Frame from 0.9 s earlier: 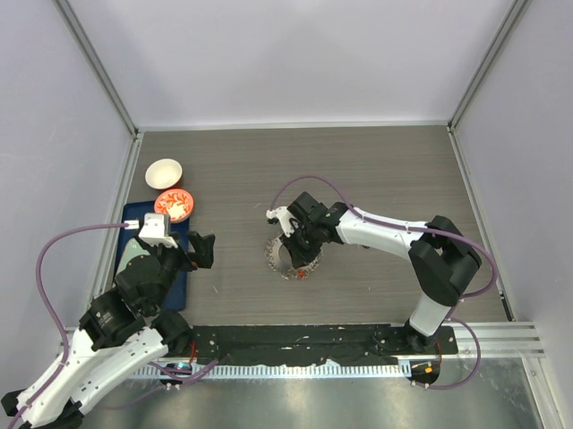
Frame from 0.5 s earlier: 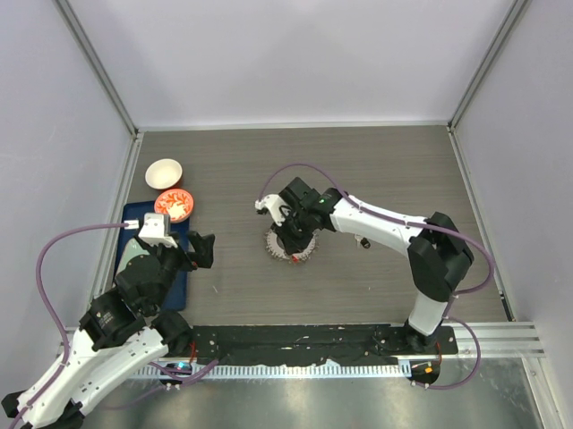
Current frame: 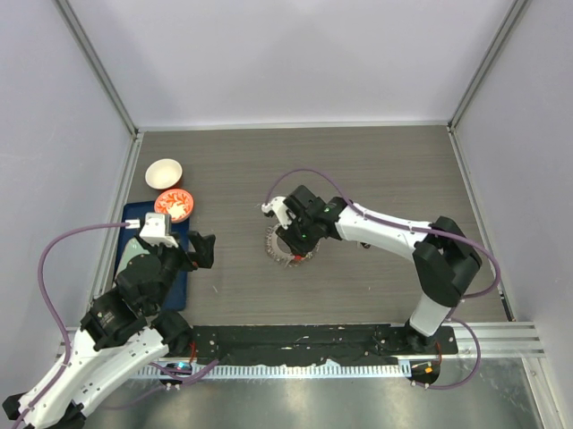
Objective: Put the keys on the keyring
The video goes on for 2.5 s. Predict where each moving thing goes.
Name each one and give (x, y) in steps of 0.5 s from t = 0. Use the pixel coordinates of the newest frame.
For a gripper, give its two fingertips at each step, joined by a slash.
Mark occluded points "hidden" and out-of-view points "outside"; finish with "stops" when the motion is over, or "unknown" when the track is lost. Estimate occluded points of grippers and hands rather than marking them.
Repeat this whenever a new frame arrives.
robot's left gripper: (179, 233)/(213, 235) (180, 233)/(214, 235) (173, 233)/(207, 229) (163, 223)/(196, 211) (134, 223)/(168, 209) (134, 225)/(168, 213)
robot's right gripper: (295, 254)/(299, 248) (294, 256)/(300, 251) (328, 207)/(357, 206) (399, 187)/(433, 198) (438, 198)/(473, 212) (437, 207)/(472, 219)

